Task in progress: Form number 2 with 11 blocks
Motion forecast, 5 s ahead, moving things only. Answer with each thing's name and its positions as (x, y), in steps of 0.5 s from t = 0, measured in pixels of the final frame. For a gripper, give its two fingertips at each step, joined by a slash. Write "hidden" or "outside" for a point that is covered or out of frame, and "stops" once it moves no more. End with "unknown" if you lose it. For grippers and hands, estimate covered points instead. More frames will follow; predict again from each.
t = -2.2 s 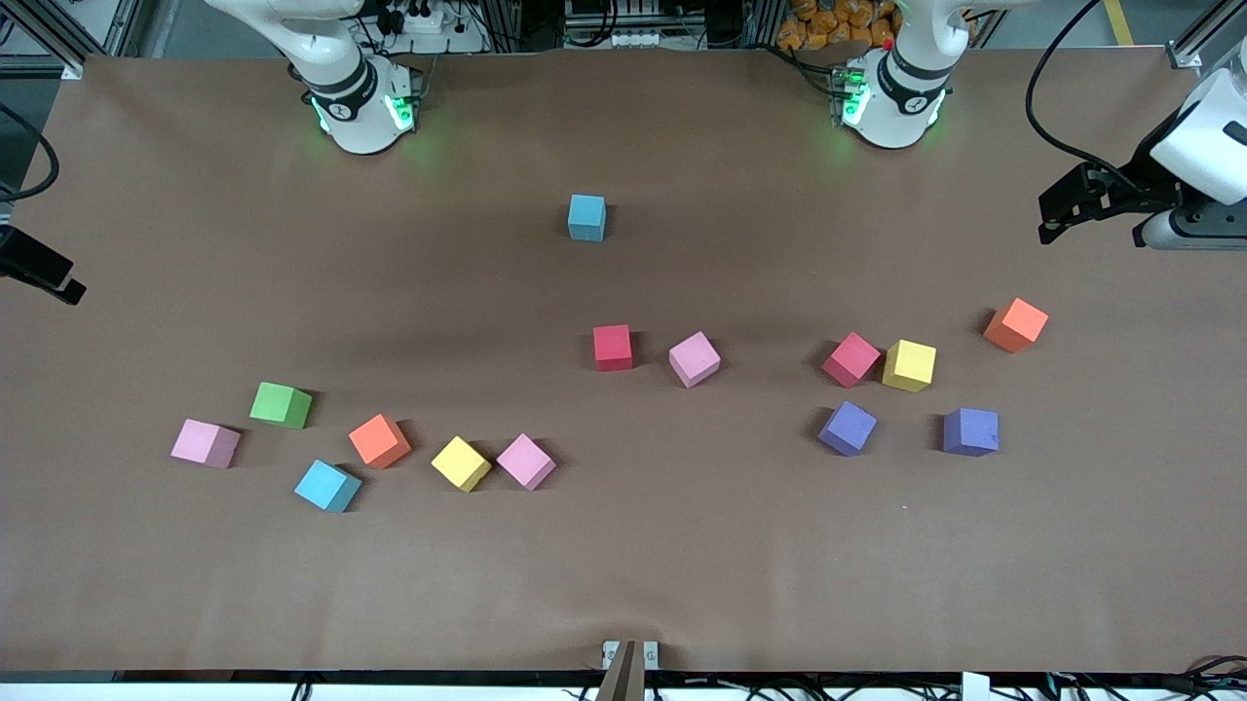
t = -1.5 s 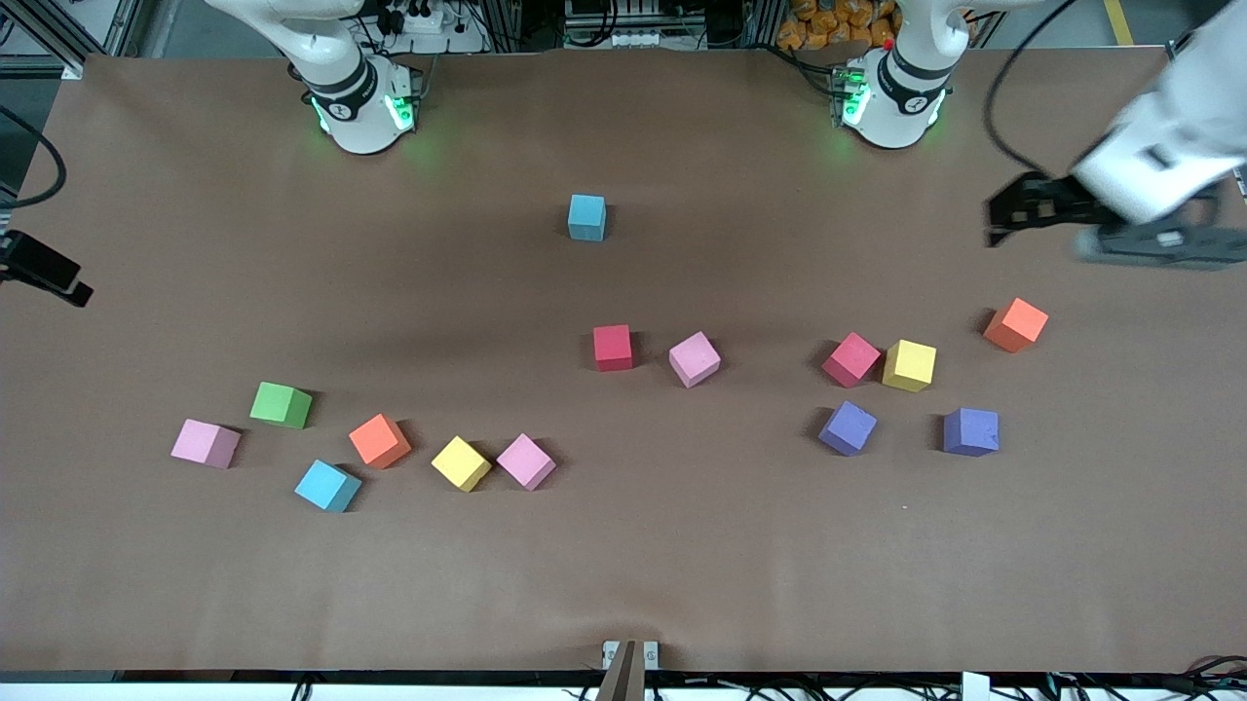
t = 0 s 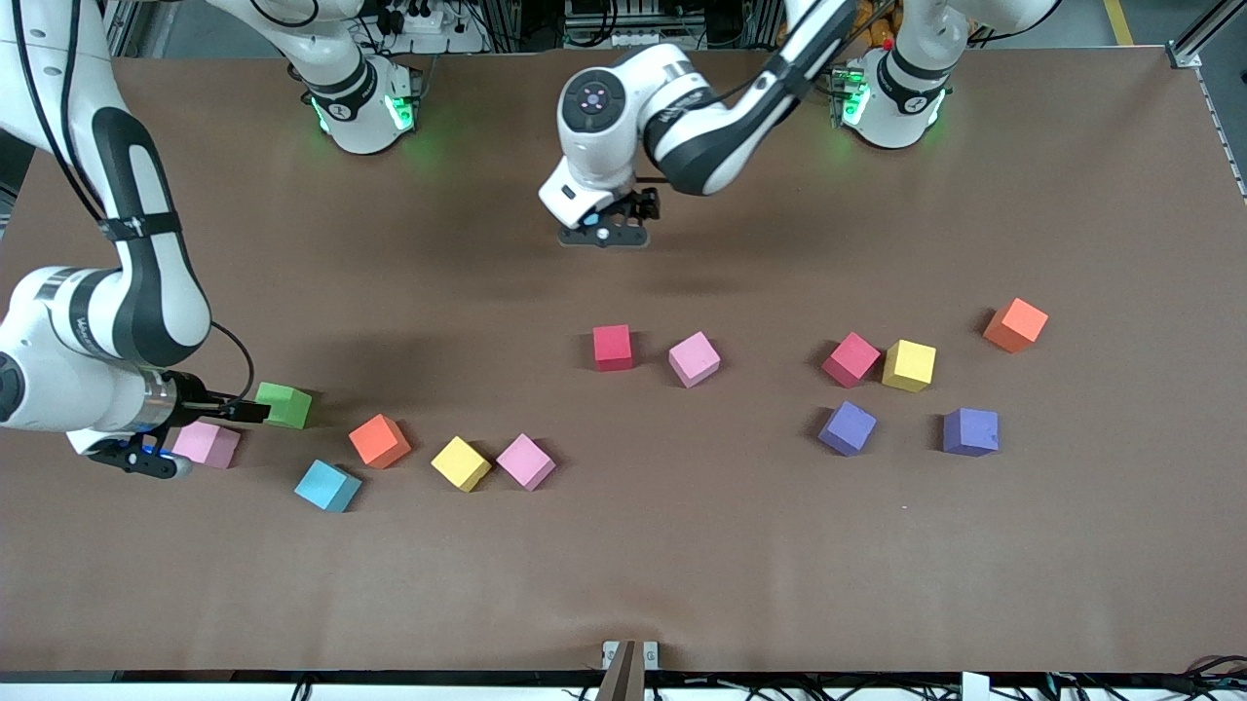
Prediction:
light blue block: hidden hidden (586, 216) (586, 216) (586, 216) (590, 210) (597, 200) (602, 195) stops
green block: (281, 405) (281, 405) (281, 405) (281, 405) (281, 405) (281, 405) (281, 405) (278, 404) (271, 400) (269, 395) (308, 378)
robot's left gripper: (584, 222)/(638, 222) (566, 211)/(615, 213) (558, 207)/(605, 210) (559, 208)/(605, 212) (573, 214)/(601, 215) (585, 206)/(611, 204) (584, 195)/(610, 194) (592, 189)/(619, 189) (592, 188)/(620, 188) (583, 188)/(628, 186) (580, 196)/(630, 194)
robot's right gripper: (213, 398)/(264, 411) (224, 406)/(275, 414) (233, 414)/(283, 421) (241, 411)/(290, 419) (249, 411)/(295, 418) (257, 411)/(301, 417) (264, 410)/(298, 416) (265, 409)/(296, 413) (251, 408)/(283, 412) (247, 404)/(281, 408) (267, 397)/(302, 401)

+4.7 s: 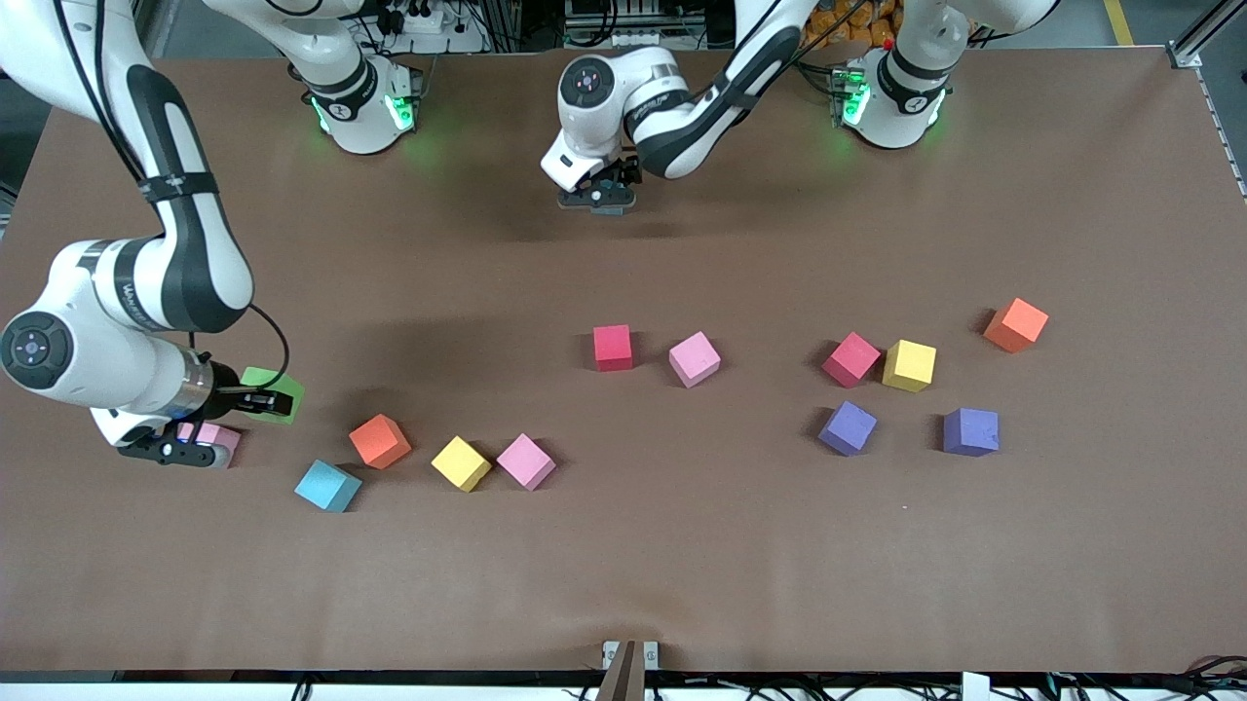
green block: (271, 393) (332, 368) (393, 343) (467, 258) (506, 196) (523, 177) (546, 185) (554, 191) (561, 195) stops
robot's left gripper: (575, 188)/(622, 187) (592, 217)/(644, 218) (633, 295)/(689, 299) (675, 369)/(729, 364) (671, 381)/(721, 368) (675, 377)/(722, 357) (677, 376)/(724, 353) (678, 371)/(723, 348) (679, 370)/(723, 347) (684, 368)/(713, 353) (684, 372)/(713, 359)
robot's right gripper: (252, 403)/(287, 408) (292, 392)/(326, 395) (374, 359)/(411, 354) (453, 273)/(486, 256) (509, 197)/(532, 174) (516, 191)/(531, 165) (551, 198)/(560, 173) (555, 204)/(559, 178) (567, 213)/(571, 188) stops

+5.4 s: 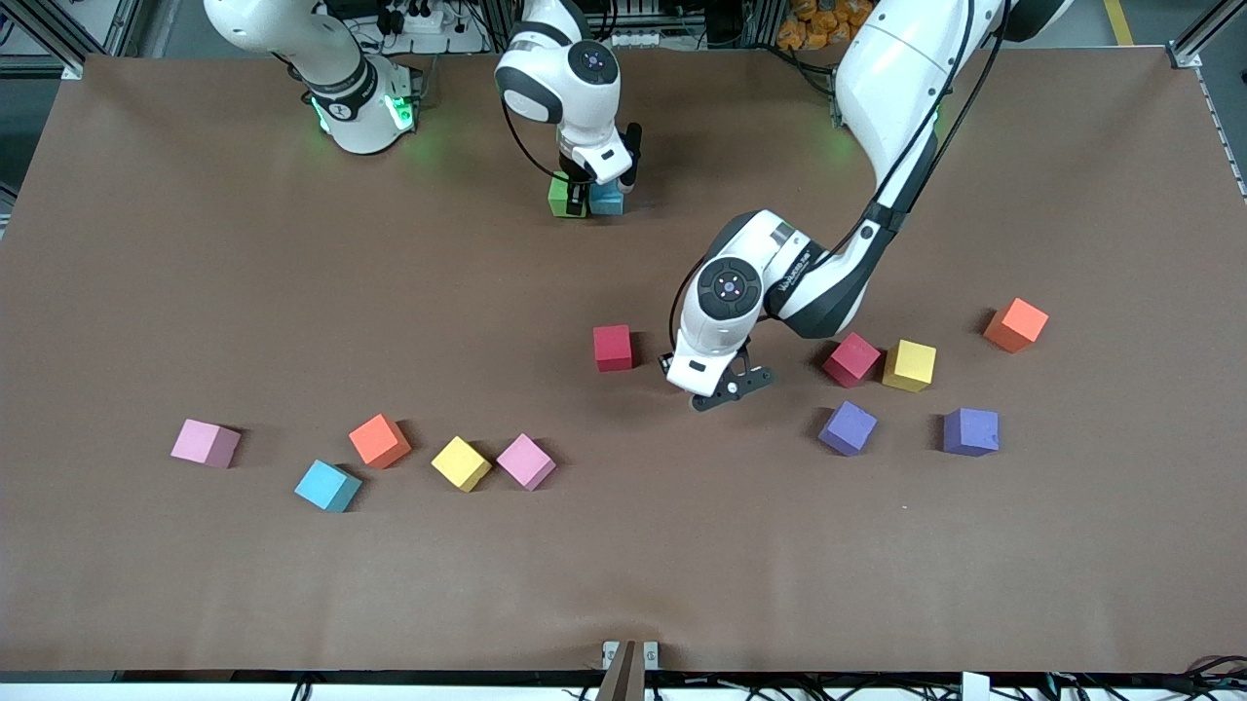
pink block: hidden hidden hidden hidden hidden hidden hidden (672, 251) (671, 239) (666, 223) (661, 210)
robot's left gripper: (682, 372)/(713, 359) (682, 352)/(713, 340) (682, 326)/(714, 314) (681, 314)/(712, 300) (678, 303)/(707, 286) (678, 299)/(705, 281) (670, 282)/(695, 261) (668, 263)/(689, 239) (671, 248)/(686, 221) (668, 233)/(678, 205) (657, 222)/(661, 193)
robot's right gripper: (574, 212)/(577, 187) (575, 209)/(579, 185) (577, 209)/(581, 185) (577, 207)/(582, 182) (577, 210)/(584, 176) (578, 211)/(586, 173) (578, 205)/(586, 167) (549, 186)/(561, 147) (478, 166)/(505, 126) (354, 239)/(406, 203) (377, 330)/(434, 295)

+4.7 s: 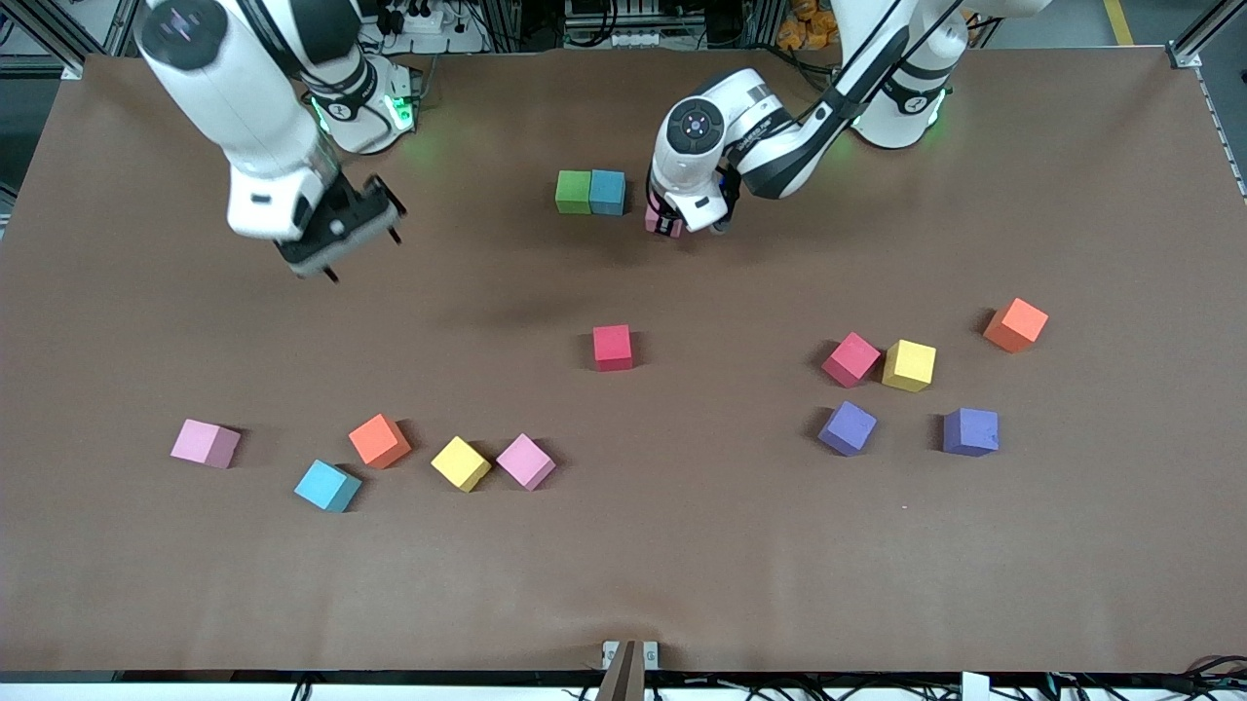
pink block: (664, 216) (658, 206) (653, 203) (651, 197) (649, 195) (647, 195) (644, 195) stops
robot's left gripper: (663, 227)/(671, 198) (657, 220)/(660, 192) (653, 217)/(654, 188) (652, 211)/(653, 182) (648, 208)/(650, 179) (646, 205)/(648, 177) (643, 207)/(645, 179) (641, 208)/(643, 180) (641, 209)/(643, 180) (640, 212)/(642, 180) (641, 221)/(647, 177)
robot's right gripper: (339, 276)/(396, 241) (370, 367)/(431, 337) (360, 439)/(420, 410) (391, 463)/(444, 431) (413, 466)/(462, 435) (427, 467)/(474, 434) (431, 468)/(475, 435) (432, 473)/(475, 438) (433, 476)/(476, 441) (439, 476)/(482, 441) (444, 478)/(484, 445)

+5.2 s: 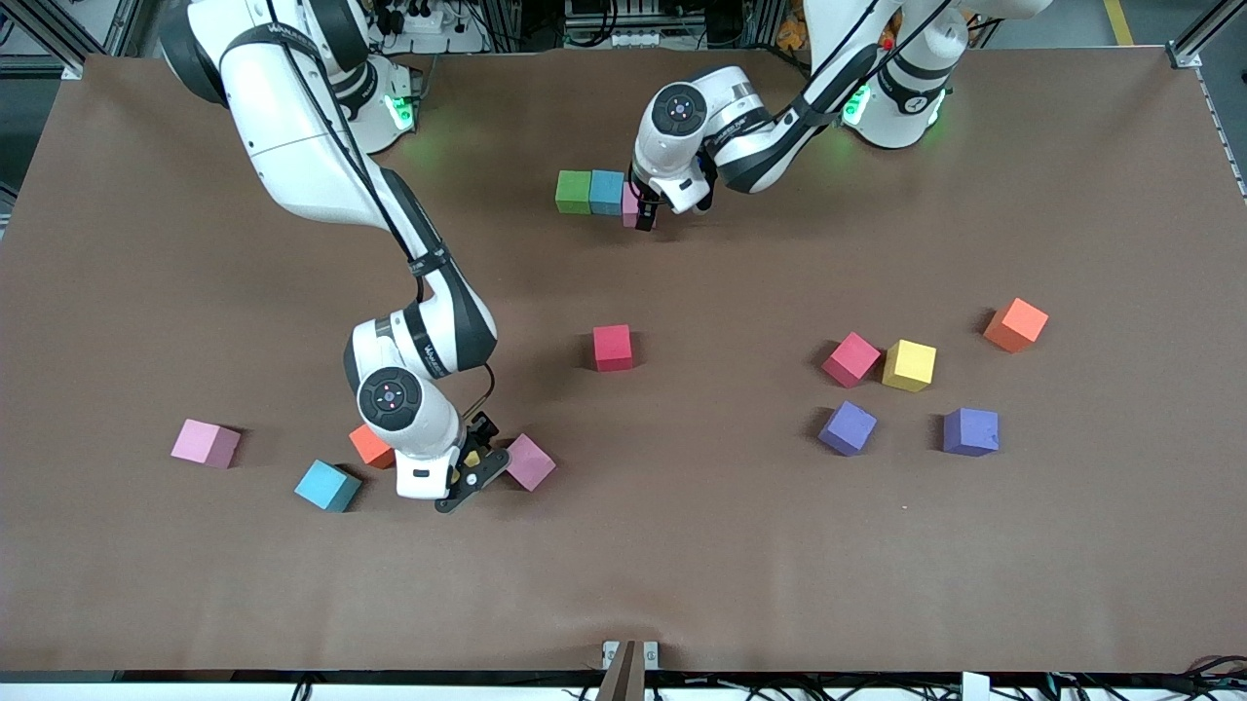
yellow block: (460, 463) (460, 463) (453, 463) (454, 442) (457, 417) (495, 363) (548, 297) (584, 249) (615, 239) (629, 240) (641, 235)
robot's left gripper: (641, 221)/(647, 177) (638, 220)/(645, 175) (636, 217)/(643, 173) (632, 221)/(639, 176) (636, 247)/(647, 200) (648, 300)/(677, 258) (663, 317)/(710, 293) (737, 359)/(792, 352) (792, 370)/(848, 384) (822, 350)/(874, 374) (841, 344)/(888, 375)
robot's right gripper: (446, 477)/(484, 446) (453, 474)/(479, 452) (443, 480)/(470, 459) (421, 469)/(450, 448) (421, 441)/(453, 425) (475, 368)/(509, 364) (532, 300)/(565, 300) (569, 247)/(601, 245) (599, 241)/(629, 238) (615, 245)/(644, 245) (625, 237)/(654, 236)

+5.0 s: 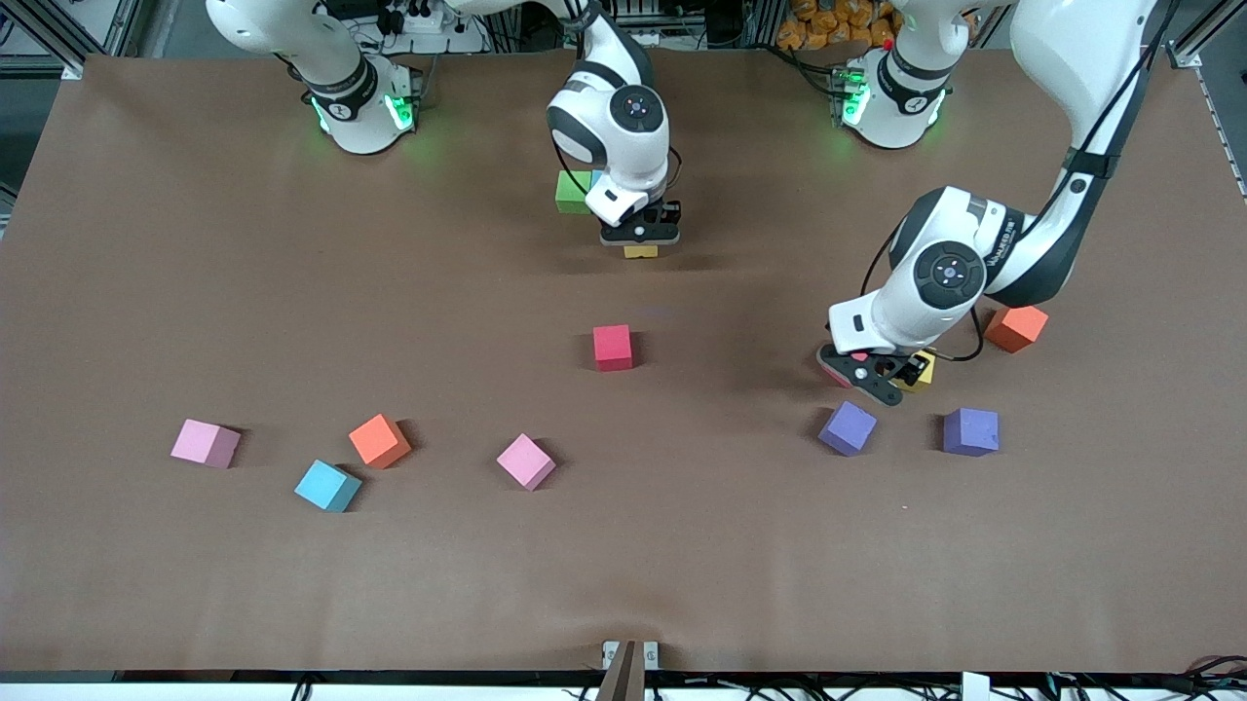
red block: (851, 358) (851, 358) (851, 358) (851, 358) (851, 358) (851, 358) (848, 360) (833, 351) (815, 340) (803, 332) (801, 331)
robot's left gripper: (841, 344)/(889, 375) (836, 339)/(879, 373) (834, 344)/(876, 378) (832, 345)/(874, 378) (834, 343)/(876, 375) (839, 349)/(866, 368) (833, 352)/(862, 369) (819, 350)/(849, 366) (805, 340)/(837, 351) (781, 325)/(814, 331) (759, 317)/(792, 321)
robot's right gripper: (625, 237)/(654, 237) (628, 229)/(657, 228) (623, 228)/(652, 228) (623, 228)/(650, 229) (615, 226)/(657, 227) (613, 225)/(659, 227) (613, 226)/(659, 227) (612, 228)/(658, 229) (606, 230)/(652, 230) (607, 231)/(655, 231) (581, 231)/(634, 233)

